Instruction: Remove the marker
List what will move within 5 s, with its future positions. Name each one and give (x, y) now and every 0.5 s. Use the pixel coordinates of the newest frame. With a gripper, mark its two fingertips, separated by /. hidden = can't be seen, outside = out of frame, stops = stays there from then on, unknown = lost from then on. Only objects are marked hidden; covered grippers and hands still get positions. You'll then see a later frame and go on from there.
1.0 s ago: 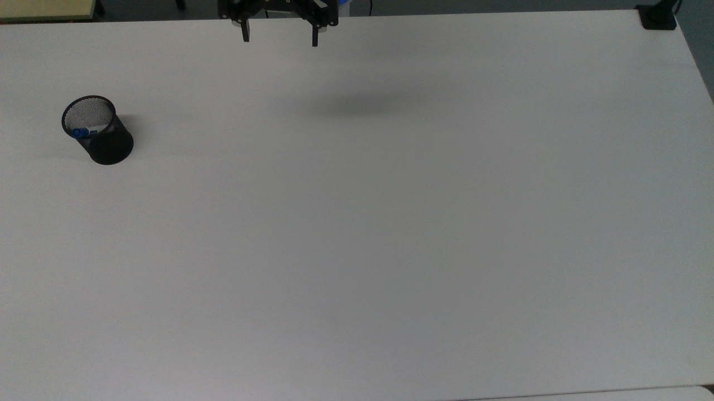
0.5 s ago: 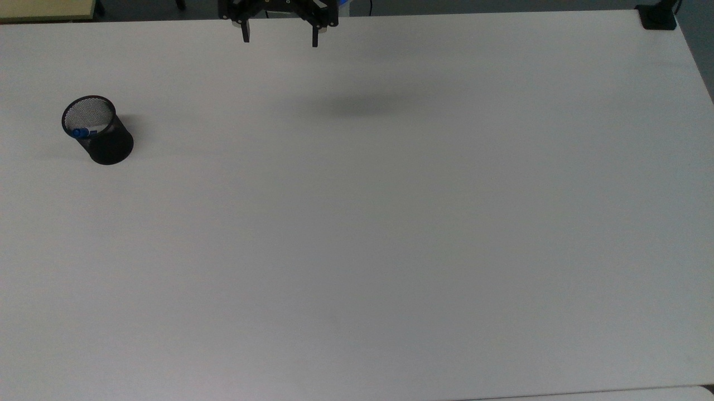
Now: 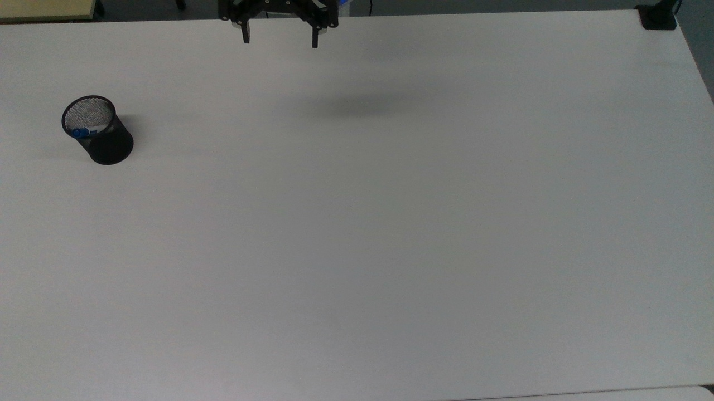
blue and white marker: (97, 134) (97, 134) (97, 134) (97, 134) (97, 134) (96, 134) (86, 127) (70, 110) (92, 95) (172, 105) (212, 125)
gripper: (250, 38)/(312, 42) (194, 46)/(254, 55) (93, 56)/(154, 66) (62, 110)/(113, 117) (62, 133)/(96, 138) (69, 137)/(90, 138) (73, 136)/(83, 136) (52, 116)/(64, 117) (60, 93)/(73, 94) (162, 117)/(173, 116) (206, 143)/(216, 143)

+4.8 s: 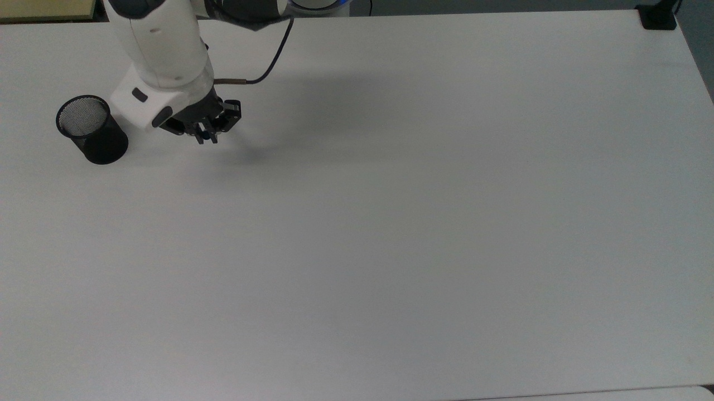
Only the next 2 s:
blue and white marker: (211, 121) (215, 132) (216, 139) stops
gripper: (202, 138)/(213, 137) (207, 150)/(223, 149) (227, 150)/(281, 150) (275, 82)/(335, 91) unknown

